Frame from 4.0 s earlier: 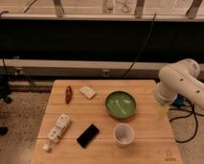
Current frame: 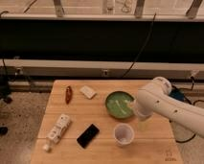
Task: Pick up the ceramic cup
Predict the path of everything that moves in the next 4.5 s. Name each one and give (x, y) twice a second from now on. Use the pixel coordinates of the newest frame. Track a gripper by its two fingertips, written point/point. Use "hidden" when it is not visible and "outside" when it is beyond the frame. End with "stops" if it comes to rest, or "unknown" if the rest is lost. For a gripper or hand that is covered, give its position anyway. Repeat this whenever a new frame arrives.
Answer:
robot's right gripper: (140, 131)/(127, 108) (138, 132)/(123, 110) (135, 133)/(120, 111) (133, 134)/(118, 112) (130, 134)/(114, 113) (126, 135)/(109, 115) (122, 137)/(105, 118) (120, 136)/(107, 122) (115, 132)/(111, 127) (116, 130)/(112, 126)

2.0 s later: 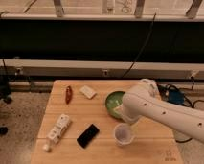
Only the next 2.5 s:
robot's right gripper: (130, 134)/(114, 113) (126, 135)/(109, 115) (122, 137)/(105, 118) (120, 136)/(107, 122) (115, 132)/(111, 127) (116, 130)/(112, 126)

